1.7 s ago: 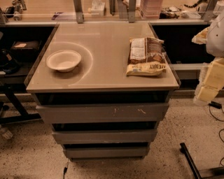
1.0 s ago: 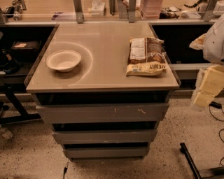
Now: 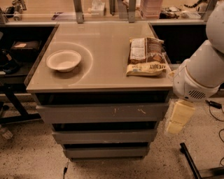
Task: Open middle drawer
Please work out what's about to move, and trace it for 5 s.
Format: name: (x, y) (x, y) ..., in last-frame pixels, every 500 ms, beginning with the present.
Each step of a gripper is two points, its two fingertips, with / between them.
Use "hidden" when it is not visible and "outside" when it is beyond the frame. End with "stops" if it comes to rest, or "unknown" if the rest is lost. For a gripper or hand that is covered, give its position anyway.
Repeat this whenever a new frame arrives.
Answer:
robot gripper: (170, 134)/(170, 74) (151, 155)/(152, 101) (139, 166)/(142, 115) (131, 171)/(135, 123) (126, 171)/(133, 128) (124, 169)/(133, 130) (123, 169)/(132, 131) (121, 167)/(131, 132) (121, 163)/(131, 131) (122, 160)/(131, 130) (121, 159)/(131, 129)

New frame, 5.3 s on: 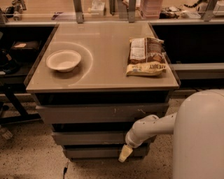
gray drawer: (105, 135) (105, 137) (105, 141) (105, 145) (105, 150) (105, 151) (105, 152) (105, 153) (105, 154) (105, 157) (105, 160)
robot gripper: (121, 161)/(131, 131) (122, 162)/(132, 133) (122, 167)/(131, 139) (126, 176)/(133, 146) (130, 178)/(135, 155) (132, 178)/(137, 158) (132, 178)/(135, 154) (129, 178)/(133, 154) (128, 178)/(133, 162) (131, 178)/(136, 167) outside

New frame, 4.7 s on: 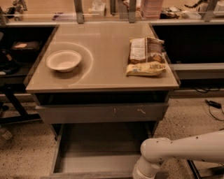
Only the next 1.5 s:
gray drawer: (105, 157) (105, 161) (104, 164) (104, 167)

